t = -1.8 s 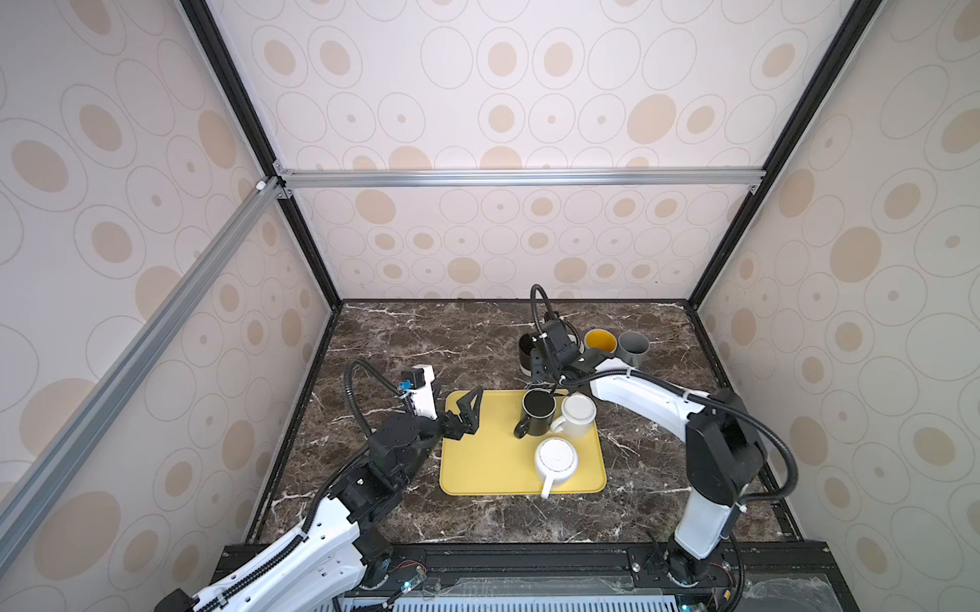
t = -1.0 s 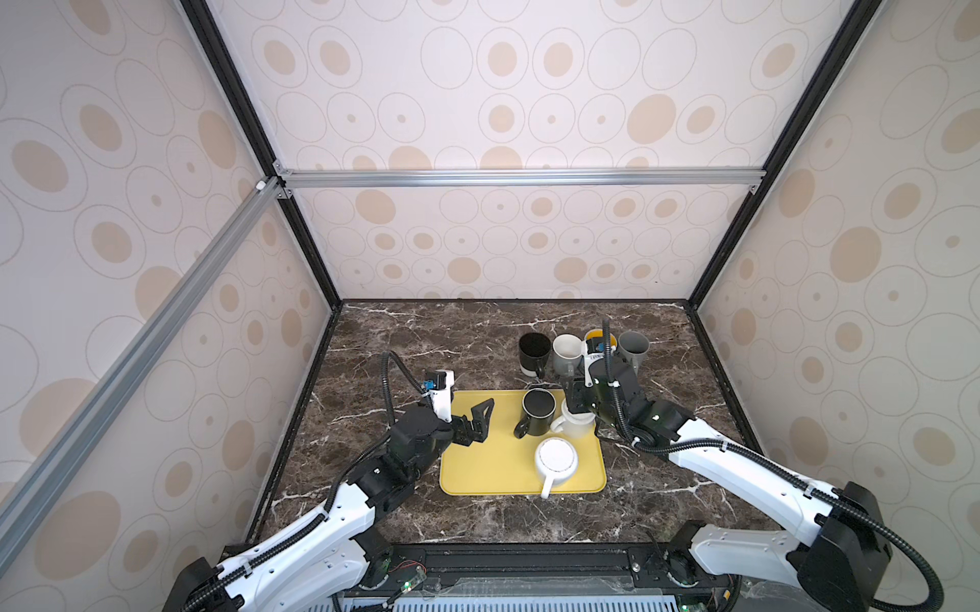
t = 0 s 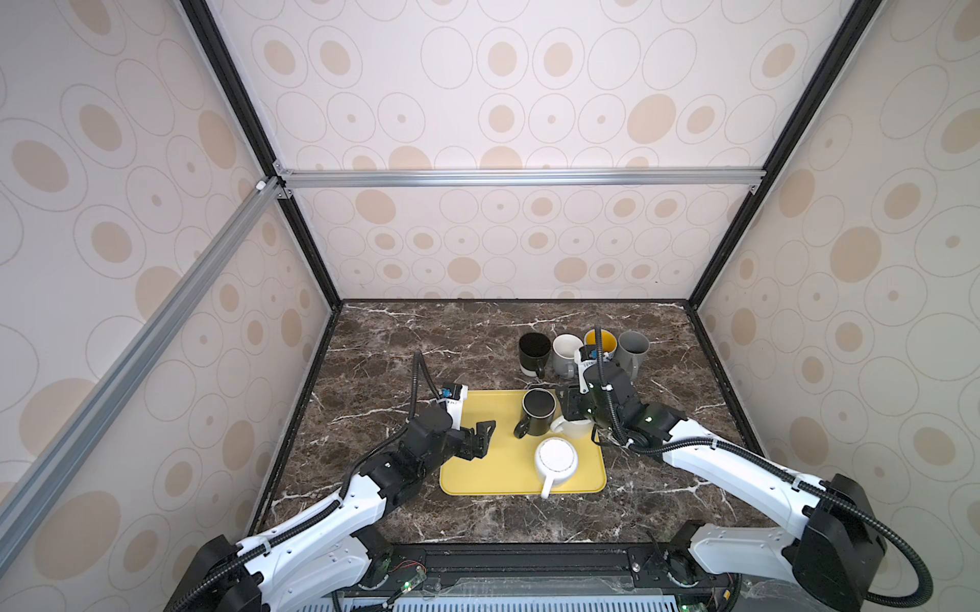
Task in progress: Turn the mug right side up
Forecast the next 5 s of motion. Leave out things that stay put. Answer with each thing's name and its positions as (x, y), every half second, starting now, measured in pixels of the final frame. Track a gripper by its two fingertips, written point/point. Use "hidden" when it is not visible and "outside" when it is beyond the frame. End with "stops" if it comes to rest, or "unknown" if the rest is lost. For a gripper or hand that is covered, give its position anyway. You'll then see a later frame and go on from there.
black mug: (536, 412) (536, 412) (536, 412) (536, 412) (537, 412) (539, 412) (539, 412) (530, 406) (521, 400) (515, 388) (505, 375)
robot's left gripper: (464, 417)/(494, 424) (486, 418)/(508, 427) (507, 423)/(522, 431) (520, 424)/(531, 431) (524, 430)/(532, 435) (524, 425)/(535, 431) (525, 425)/(532, 429) (524, 425)/(528, 427) (508, 418)/(512, 421) (503, 410)/(508, 413) (493, 393)/(499, 396)

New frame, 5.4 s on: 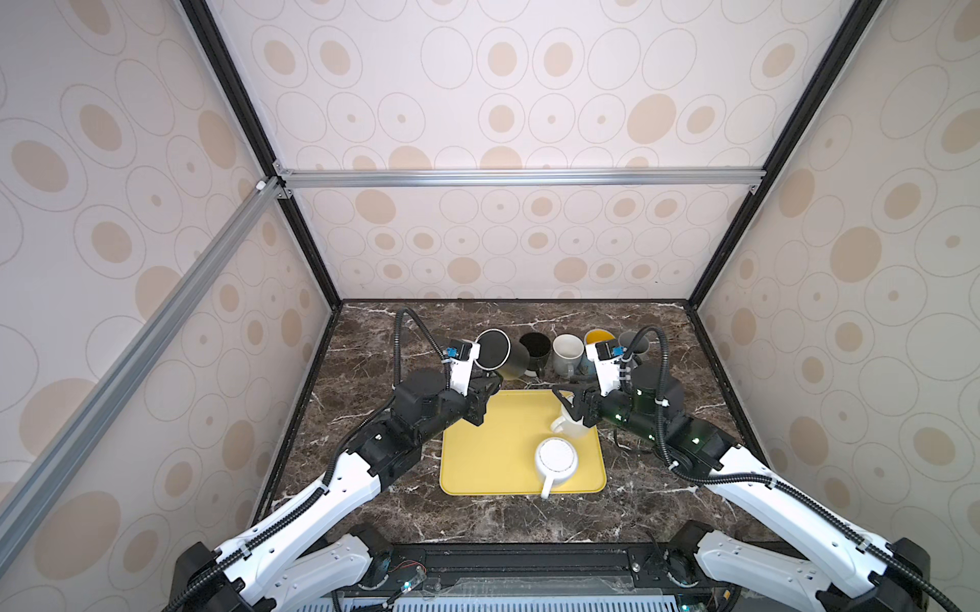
black mug: (496, 352) (501, 341) (495, 334) (489, 331) (486, 329) (488, 330) (490, 332) (490, 331) (489, 332) (490, 334) (492, 341)
robot's left gripper: (493, 377)/(497, 379) (496, 361)/(500, 363) (497, 356)/(498, 357) (490, 356)/(491, 357) (491, 357)/(492, 357) (493, 357)/(493, 358) (497, 360)/(497, 360) (497, 359)/(497, 360) (494, 359)/(498, 362) (481, 359)/(501, 360) (451, 352)/(485, 353)
robot's right gripper: (554, 388)/(570, 380) (555, 391)/(561, 384) (560, 375)/(560, 373) (536, 369)/(535, 368) (516, 362)/(515, 361) (508, 359)/(506, 357) (502, 360)/(500, 358) (498, 359)/(497, 358) (497, 359)/(496, 359) (498, 361)/(498, 361) (506, 365)/(508, 365)

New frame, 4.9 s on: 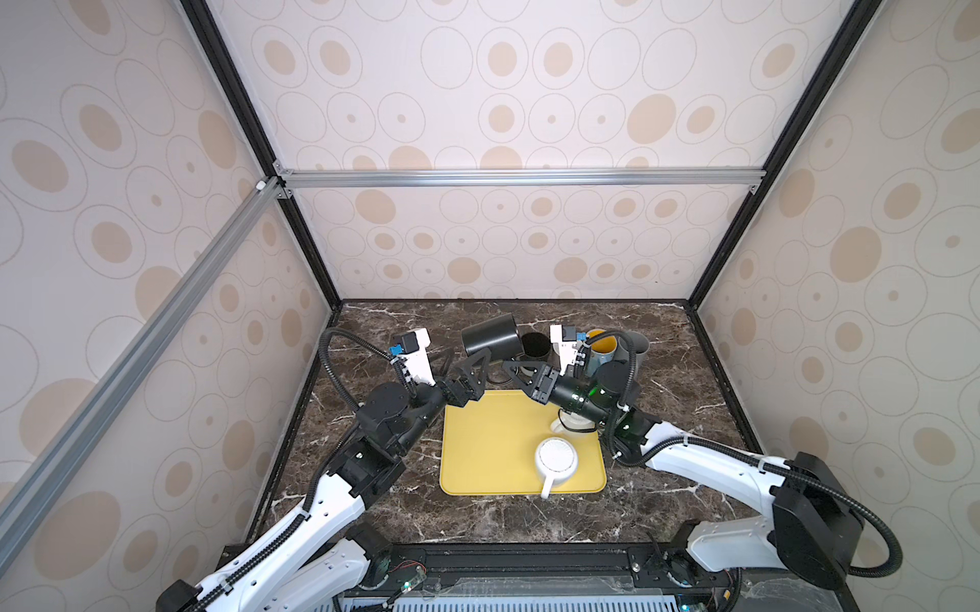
black mug: (492, 340) (492, 343) (490, 356) (488, 350) (501, 355) stops
robot's left gripper: (457, 351)/(488, 353) (444, 357)/(482, 358) (435, 370)/(474, 369) (431, 376)/(470, 374) (433, 380)/(471, 380) (435, 381)/(472, 381) (435, 382)/(472, 381) (436, 382)/(473, 381) (435, 384)/(473, 383) (437, 387)/(475, 387) (450, 402)/(485, 406)
robot's right gripper: (504, 366)/(505, 366) (504, 362)/(508, 361) (500, 374)/(504, 372) (495, 366)/(500, 364) (506, 370)/(510, 368) (504, 370)/(509, 368) (505, 369)/(509, 368) (505, 371)/(510, 369) (500, 366)/(511, 364) (498, 350)/(516, 347) (513, 368)/(531, 363)

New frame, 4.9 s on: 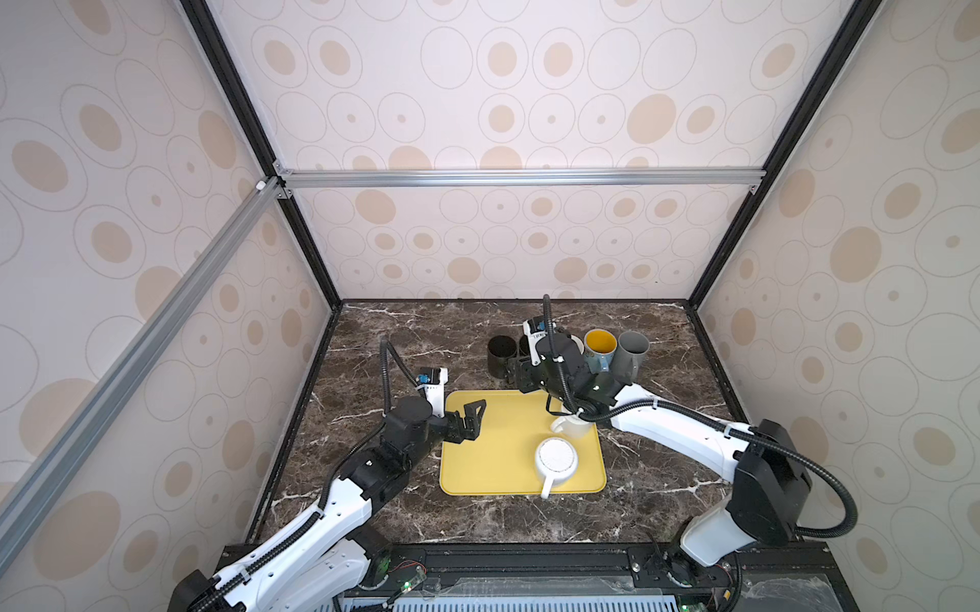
robot's left gripper: (449, 399)/(484, 403) (459, 411)/(495, 418) (488, 428)/(526, 445) (521, 456)/(556, 475) (532, 468)/(556, 481) (536, 475)/(557, 488) (539, 479)/(557, 490) (539, 476)/(553, 485) (537, 472)/(548, 479) (536, 471)/(544, 476) (534, 468)/(541, 472)
robot's right gripper: (511, 363)/(529, 358) (549, 398)/(567, 393) (579, 407)/(598, 405) (587, 410)/(606, 409) (593, 413)/(612, 413) (593, 415)/(612, 415) stops

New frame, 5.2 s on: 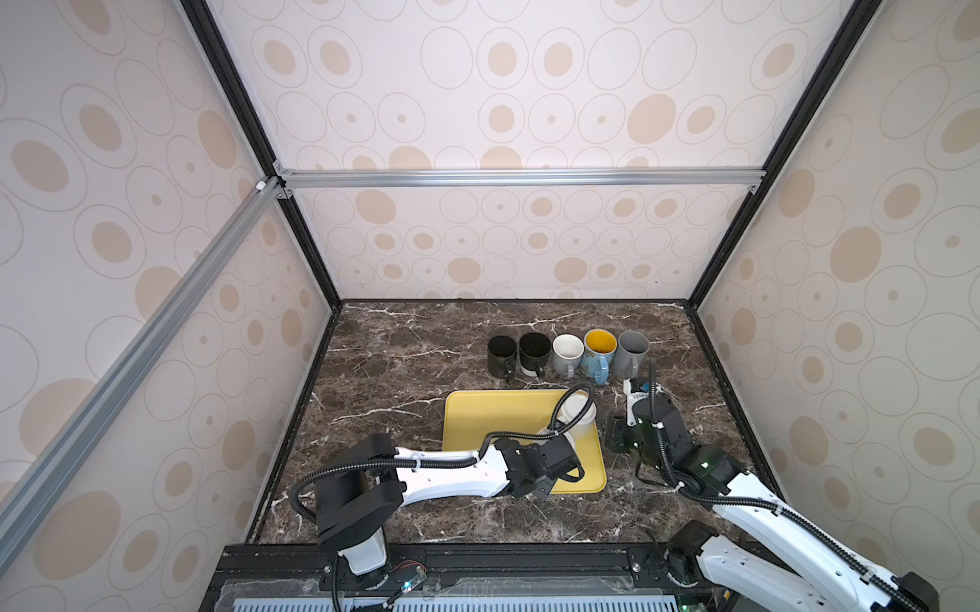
wide white mug: (553, 454) (548, 448) (542, 437) (535, 416) (519, 379) (497, 358) (499, 348) (501, 340) (501, 335) stops
robot's left gripper: (534, 467)/(542, 472) (536, 467)/(541, 470) (528, 456)/(533, 459) (520, 441)/(525, 444) (508, 403)/(514, 405) (485, 383)/(491, 385) (486, 368)/(490, 368) (503, 368)/(504, 369) stops
robot's right gripper: (600, 418)/(618, 419) (600, 419)/(618, 420) (597, 419)/(615, 419) (601, 408)/(618, 408) (584, 395)/(600, 393) (557, 390)/(569, 389) (538, 386)/(544, 383) (543, 375)/(544, 371) (525, 377)/(525, 373) (517, 366)/(517, 362) (510, 362)/(509, 358)

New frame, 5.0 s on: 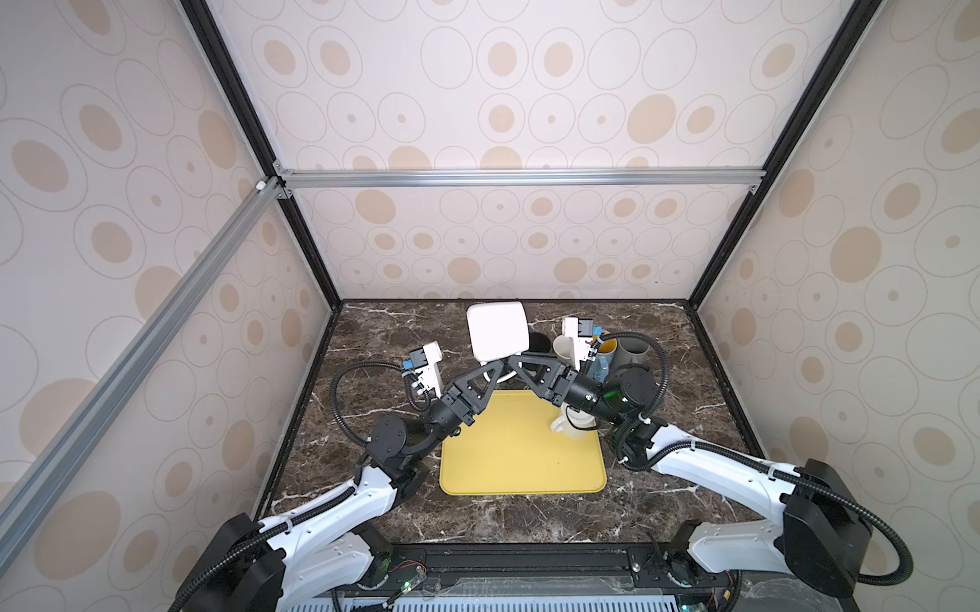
wide white mug: (498, 332) (496, 332) (495, 331) (498, 332) (508, 331) (486, 323) (473, 327) (470, 336) (470, 345) stops
robot's left gripper: (501, 363)/(501, 365) (500, 363)/(500, 364) (500, 363)/(500, 364) (493, 360)/(497, 366) (469, 380)/(494, 375) (432, 390)/(466, 387) (420, 397)/(456, 394) (416, 401)/(453, 397) stops
robot's right gripper: (510, 362)/(510, 359) (505, 362)/(504, 360) (503, 361)/(502, 360) (507, 361)/(507, 360) (516, 356)/(519, 356) (493, 348)/(498, 348) (479, 344)/(485, 343) (472, 353)/(477, 352) (466, 359)/(470, 357) (466, 366)/(470, 364) (471, 370)/(475, 369)

